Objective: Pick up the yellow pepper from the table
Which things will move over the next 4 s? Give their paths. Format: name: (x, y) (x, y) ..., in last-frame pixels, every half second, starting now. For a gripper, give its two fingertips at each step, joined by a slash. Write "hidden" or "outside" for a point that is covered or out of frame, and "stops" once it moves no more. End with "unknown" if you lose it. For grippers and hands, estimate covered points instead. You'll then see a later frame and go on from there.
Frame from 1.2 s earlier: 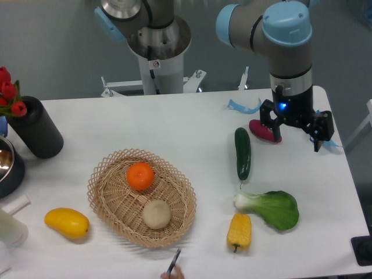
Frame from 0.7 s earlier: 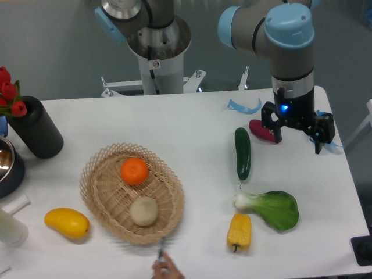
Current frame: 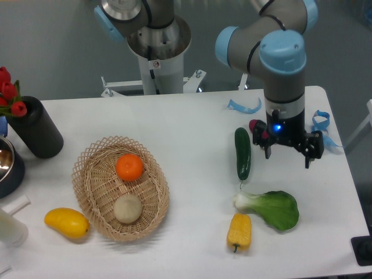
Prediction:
yellow pepper: (239, 232) (239, 232) (239, 232) (239, 232) (239, 232) (239, 233) (239, 232) (244, 220) (244, 191)
gripper: (306, 164)/(270, 156) (293, 186)/(256, 181) (272, 211)/(237, 207) (264, 226)/(230, 222) (259, 230)/(226, 225) (255, 231)/(222, 226) (244, 233)/(234, 231) (249, 223)/(240, 222) (252, 182)/(244, 180)

